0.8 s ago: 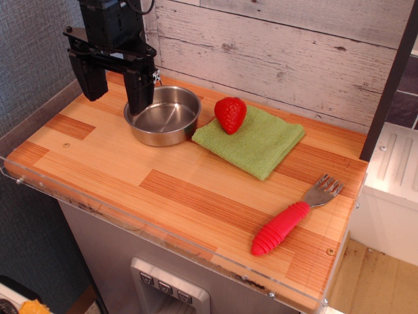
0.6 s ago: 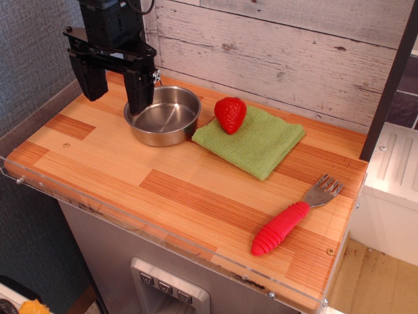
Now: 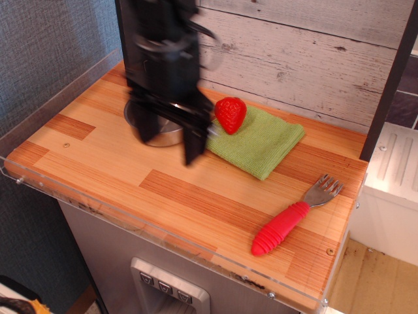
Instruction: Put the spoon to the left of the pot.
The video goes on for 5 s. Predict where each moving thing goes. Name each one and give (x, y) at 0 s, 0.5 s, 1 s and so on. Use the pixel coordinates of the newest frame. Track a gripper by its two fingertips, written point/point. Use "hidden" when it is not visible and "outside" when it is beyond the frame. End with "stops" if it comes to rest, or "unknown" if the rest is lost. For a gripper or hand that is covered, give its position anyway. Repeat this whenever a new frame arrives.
fork with red handle: (296, 215) (296, 215) (296, 215) (296, 215) (285, 208) (232, 160) (153, 124) (88, 104) (85, 110) (88, 117) (91, 123)
black robot gripper: (148, 140)/(191, 163) (223, 192)/(265, 225) (246, 201)/(284, 231) (269, 211)/(303, 236) (268, 207)/(294, 225) (219, 160)/(242, 174) (142, 124)/(163, 136) (78, 105)/(97, 114) (70, 106)/(90, 115) (65, 97)/(93, 107) (60, 88)/(95, 100)

